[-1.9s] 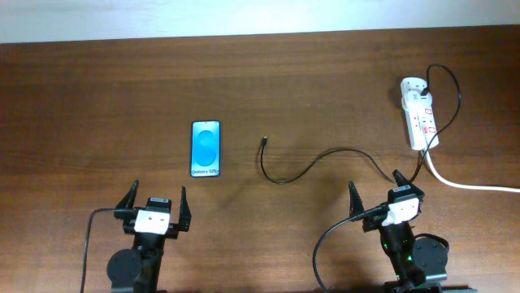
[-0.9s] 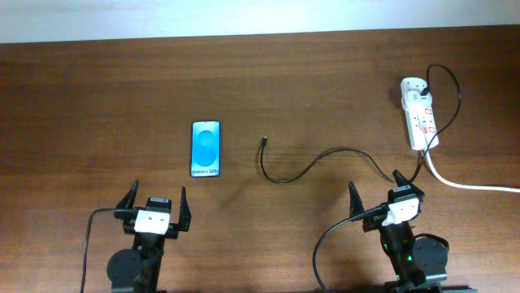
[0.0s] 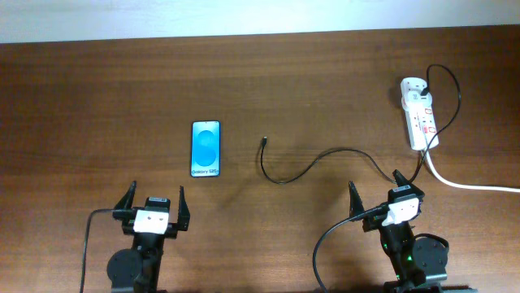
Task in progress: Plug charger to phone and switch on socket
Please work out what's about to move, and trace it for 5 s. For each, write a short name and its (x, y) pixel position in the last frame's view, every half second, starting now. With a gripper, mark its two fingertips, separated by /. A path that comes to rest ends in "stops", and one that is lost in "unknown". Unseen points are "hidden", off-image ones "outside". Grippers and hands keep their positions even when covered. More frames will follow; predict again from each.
blue-screen smartphone: (206, 149) (206, 149) (206, 149) (206, 149) (206, 149) (206, 149) (206, 149) (206, 149) (207, 150) (207, 150) (207, 138)
robot's left gripper: (136, 184)/(180, 188) (122, 179)/(170, 179) (119, 137)/(167, 138) (151, 82)/(190, 79) (186, 119)/(222, 120) (186, 142)/(221, 140) (189, 148)/(223, 146) (192, 149)/(223, 147) (192, 150)/(226, 143) (194, 149)/(221, 143) (193, 138)/(221, 132)

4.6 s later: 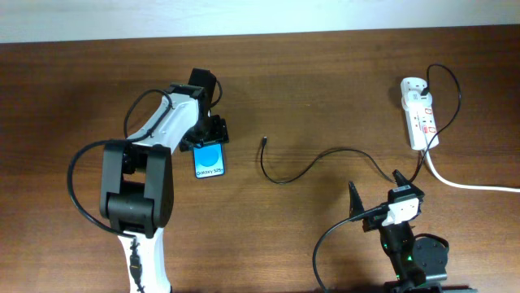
blue-screen smartphone: (207, 150) (207, 135) (220, 127) (224, 119) (228, 113) (230, 111) (220, 115) (210, 119) (202, 122) (228, 116) (265, 122)
robot's left gripper: (194, 149)/(221, 143) (193, 134)/(221, 128) (208, 126)/(233, 113) (219, 124)/(235, 101) (221, 126)/(233, 99) (233, 123)/(241, 94) (242, 119)/(248, 89) (202, 127)/(218, 104) (190, 122)/(215, 111) (223, 130)/(236, 104) (258, 134)/(270, 107)
robot's right gripper: (351, 182)/(393, 171) (351, 182)/(393, 171) (351, 182)/(393, 171) (351, 182)/(393, 171) (351, 182)/(393, 171) (351, 182)/(393, 171) (349, 183)/(390, 172) (339, 168)/(376, 156) (319, 155)/(350, 147) (299, 126)/(320, 132) (263, 123)/(283, 129)

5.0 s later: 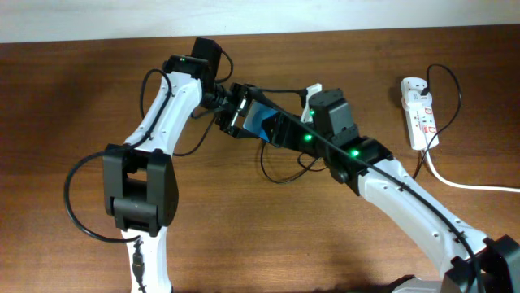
blue-screen smartphone: (265, 122) (268, 123) (274, 128) (288, 126) (295, 112) (297, 96) (297, 80) (297, 64) (292, 64) (291, 63) (274, 54)
robot's left gripper: (258, 134)/(270, 107) (261, 136)/(273, 108) (261, 134)/(273, 107) (252, 125)/(270, 92) (266, 104)/(280, 73) (268, 87)/(276, 59) (267, 75)/(270, 51) (269, 71)/(273, 47) (277, 59)/(281, 43) (288, 57)/(290, 49) (291, 53)/(291, 52)
robot's right gripper: (263, 123)/(283, 129) (271, 129)/(285, 133) (273, 126)/(274, 126) (287, 122)/(287, 122) (292, 108)/(293, 109) (298, 89)/(298, 90) (299, 74)/(299, 75) (297, 64)/(297, 65) (286, 67)/(286, 68) (289, 65)/(289, 65) (289, 60)/(288, 68)

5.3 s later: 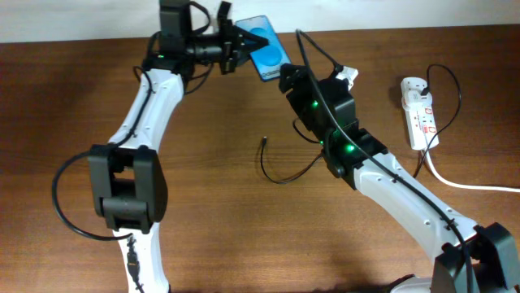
blue-screen smartphone: (263, 48) (228, 53) (201, 58) (203, 67) (206, 70) (220, 70) (235, 70) stops
black charger cable: (366, 154) (366, 154) (366, 154) (366, 154) (365, 153) (360, 151) (355, 149) stops
robot's left gripper: (267, 44)/(267, 43) (212, 45)/(212, 44) (201, 53)/(201, 52) (205, 67)/(205, 66) (207, 67)/(207, 66) (226, 63)/(226, 62) (239, 66)/(239, 65) stops
robot's right gripper: (285, 66)/(298, 88) (274, 118)/(306, 126) (263, 144)/(274, 148) (255, 150)/(262, 153) (261, 148)/(261, 148) (249, 133)/(249, 133) (247, 130)/(247, 130) (246, 124)/(246, 124) stops

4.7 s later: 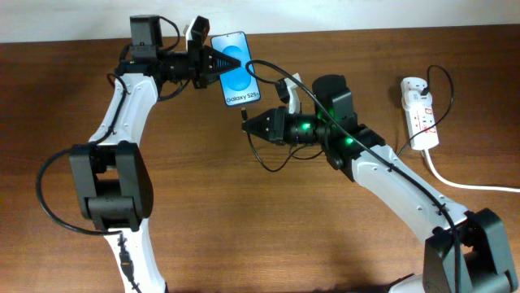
blue-screen smartphone: (236, 69) (236, 69) (236, 69) (234, 69) (236, 69) (239, 70) (242, 70) (246, 70) (250, 72) (244, 83) (243, 96)
black charger cable: (353, 148) (352, 148) (352, 147) (353, 147) (354, 147) (354, 147) (355, 148) (355, 148) (356, 150) (350, 156) (345, 160)
robot's left gripper: (239, 64)/(239, 63) (239, 64)/(239, 64) (239, 64)/(239, 64) (237, 64)/(237, 63) (241, 64)/(241, 64) (244, 65)/(244, 65) (245, 66)/(245, 65) (253, 67)/(253, 66) (262, 70)/(262, 69) (242, 67)/(242, 67) (241, 107)/(241, 107)
robot's right gripper: (244, 126)/(244, 126) (245, 124)/(245, 124) (244, 123)/(244, 123) (249, 120)/(250, 120) (249, 121)/(249, 121) (248, 121)/(248, 121) (248, 120)/(248, 120) (251, 120)/(252, 120) (254, 114)/(257, 115) (277, 102)/(286, 109) (288, 112)/(302, 120)

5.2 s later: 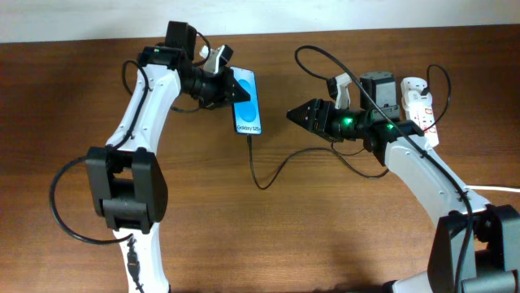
blue-screen smartphone: (245, 100) (237, 114) (234, 124) (234, 129) (230, 132) stops
robot's left gripper: (247, 99)/(248, 98) (236, 119)/(237, 119) (234, 117)/(235, 117) (230, 128)/(239, 125) (211, 131)/(226, 128) (164, 80)/(189, 73) (108, 53)/(149, 37) stops
robot's right gripper: (289, 115)/(302, 122) (289, 117)/(304, 125) (289, 118)/(304, 126) (289, 118)/(304, 126) (289, 118)/(304, 126) (290, 123)/(308, 131) (362, 93)/(403, 105) (424, 112)/(465, 134) (459, 117)/(499, 146) (480, 111)/(511, 142) (442, 111)/(472, 131)

